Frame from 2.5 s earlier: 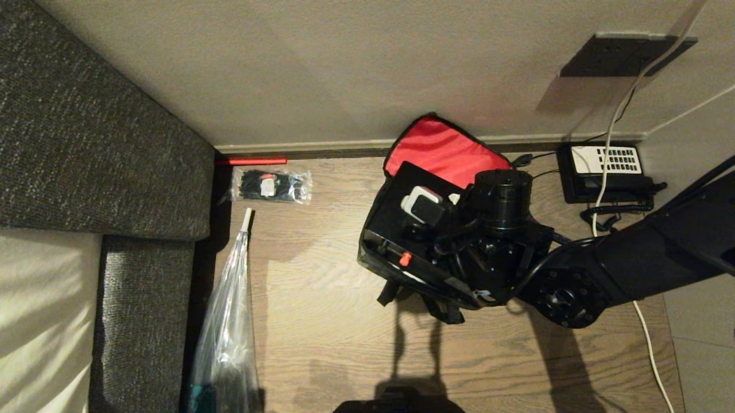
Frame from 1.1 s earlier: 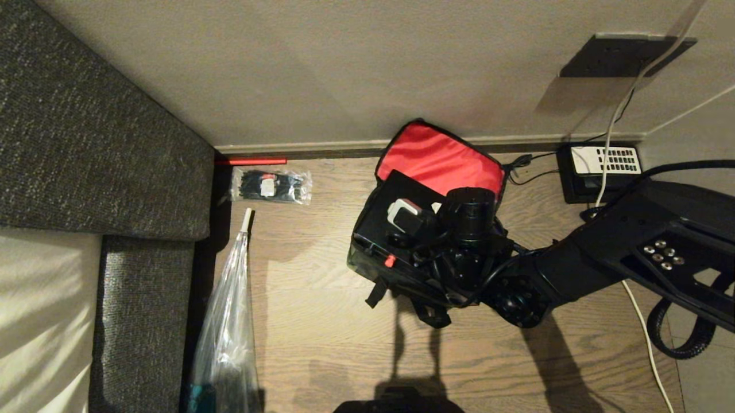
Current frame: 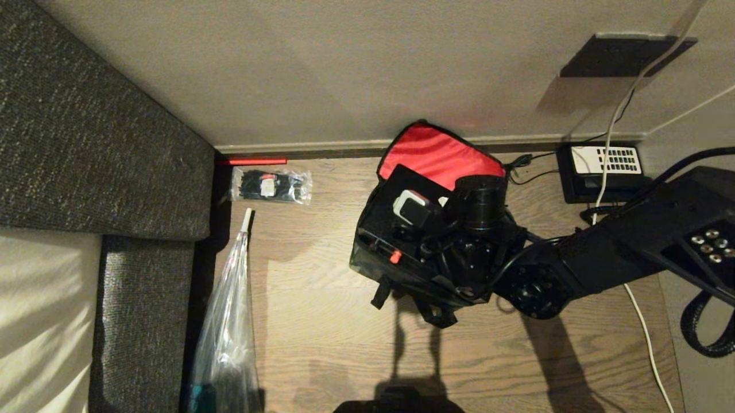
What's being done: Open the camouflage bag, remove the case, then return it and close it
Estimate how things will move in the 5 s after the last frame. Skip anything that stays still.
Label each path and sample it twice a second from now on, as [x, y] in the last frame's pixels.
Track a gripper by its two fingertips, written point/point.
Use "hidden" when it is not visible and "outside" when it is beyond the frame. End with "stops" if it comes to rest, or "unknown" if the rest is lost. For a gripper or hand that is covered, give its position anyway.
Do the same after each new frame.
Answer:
black case with handle: [428, 231] [430, 227] [431, 224] [428, 230] [426, 239] [425, 247] stops
robot's right gripper: [433, 190]/[437, 184] [438, 170]/[442, 164] [437, 179]/[441, 173] [431, 190]/[435, 184] [427, 202]/[430, 196] [420, 209]/[423, 203] [416, 229]/[433, 200] [439, 245]/[467, 198] [523, 243]/[544, 219] [618, 262]/[620, 261] [593, 262]/[594, 261]

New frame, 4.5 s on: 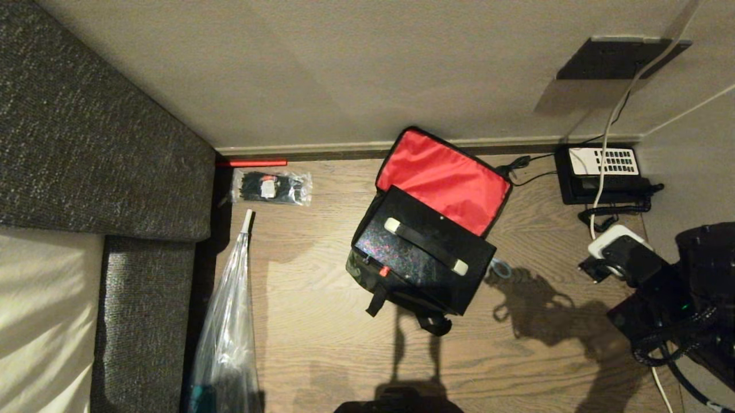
camouflage bag with red lining: [427, 232] [427, 232] [427, 232] [427, 232] [427, 232] [427, 232] [427, 232] [427, 232] [426, 232] [440, 226] [451, 224]
black case with handle: [425, 250] [425, 250] [425, 250] [425, 250] [425, 250] [425, 250] [425, 250] [425, 250] [425, 250] [438, 247] [450, 244]
robot's right gripper: [620, 264]/[622, 263] [587, 260]/[588, 259] [534, 220]/[535, 220] [513, 199]/[520, 204] [495, 193]/[518, 208] [491, 184]/[517, 203] [481, 177]/[506, 198] [477, 176]/[491, 187] [487, 181]/[488, 182] [509, 177]/[510, 178] [515, 187]/[515, 187]

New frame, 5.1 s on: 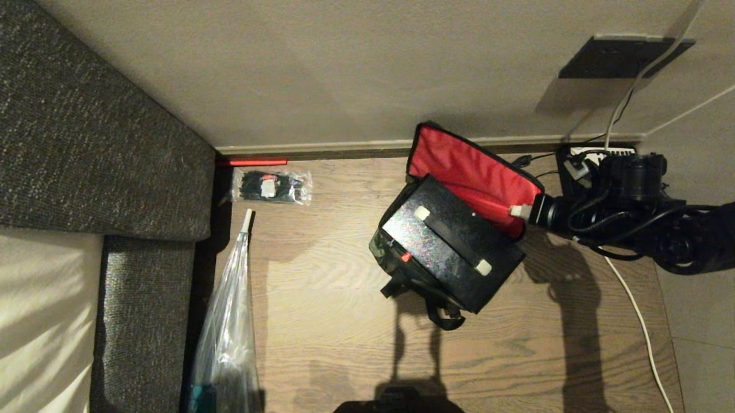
camouflage bag with red lining: [451, 226] [454, 237] [457, 245] [458, 247] [458, 247] [460, 244] [470, 234] [470, 233] [471, 231] [475, 230] [478, 229]
robot's right gripper: [514, 197]/[515, 197] [520, 230]/[521, 230] [530, 243]/[531, 243] [528, 244]/[529, 244] [528, 247]/[529, 247] [532, 232]/[533, 232] [546, 216]/[547, 216] [547, 203]/[548, 203] [552, 192]/[553, 192] [565, 174]/[566, 174] [571, 174]/[572, 174]

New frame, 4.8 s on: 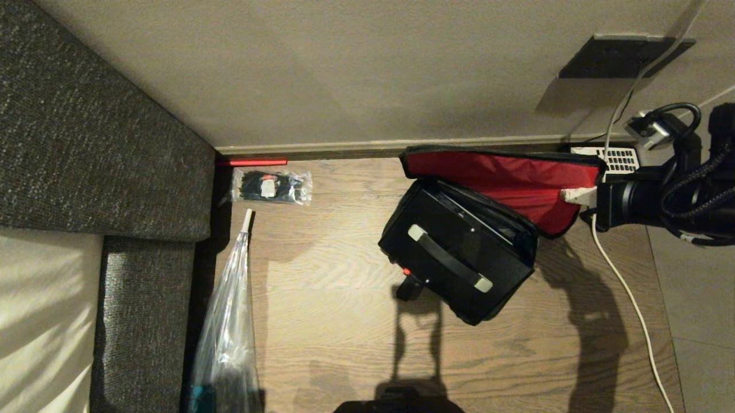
camouflage bag with red lining: [478, 231] [478, 227] [475, 222] [480, 225] [495, 221] [498, 222] [490, 232] [493, 245] [495, 255] stops
black case with handle: [455, 255] [461, 245] [469, 232] [470, 234] [477, 240] [485, 237] [489, 237] [493, 250] [497, 262] stops
robot's right gripper: [569, 176]/[571, 176] [556, 185]/[557, 185] [544, 167]/[545, 167] [566, 161]/[567, 161] [592, 173]/[593, 173] [573, 188]/[574, 188] [553, 209]/[554, 209] [556, 259]/[557, 259] [554, 270]/[555, 270] [550, 305]/[562, 299] [549, 335]/[577, 314]

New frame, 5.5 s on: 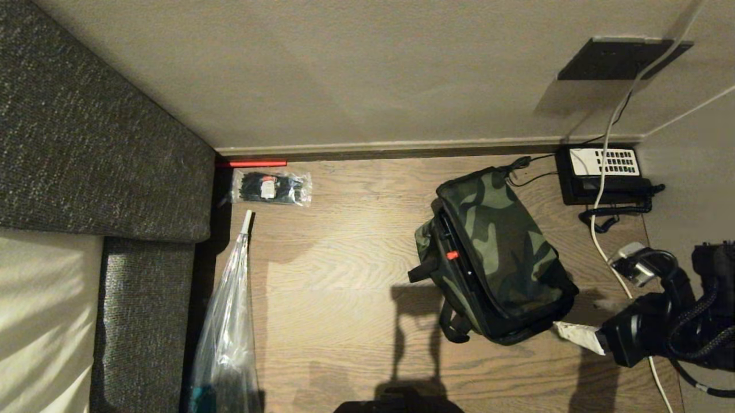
camouflage bag with red lining: [496, 257] [496, 257] [496, 257] [496, 257] [496, 257] [496, 257] [496, 258] [498, 264] [500, 266] [493, 270] [489, 273]
black case with handle: [497, 266] [497, 266] [497, 266] [497, 266] [497, 266] [497, 266] [497, 268] [492, 279] [481, 282] [485, 280] [488, 279]
robot's right gripper: [554, 316]/[592, 290] [524, 312]/[566, 283] [496, 308]/[538, 277] [491, 304]/[525, 281] [513, 303]/[515, 302] [529, 301]/[530, 300] [545, 293]/[546, 292] [577, 281]/[579, 280] [590, 269]/[591, 268] [595, 243]/[597, 242] [588, 258]/[590, 257]

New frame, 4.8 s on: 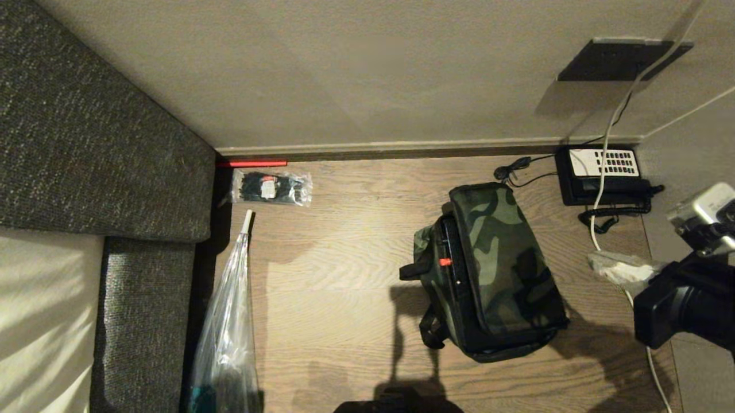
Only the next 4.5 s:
camouflage bag with red lining: [489, 273] [489, 273] [489, 273] [489, 273] [489, 273] [489, 273] [489, 273] [487, 276] [482, 285] [476, 297]
black case with handle: [488, 279] [488, 279] [488, 279] [488, 279] [488, 279] [488, 279] [488, 279] [486, 281] [481, 290] [475, 301]
robot's right gripper: [595, 243]/[596, 242] [571, 271]/[572, 271] [563, 297]/[564, 296] [664, 353]/[665, 352] outside outside stops

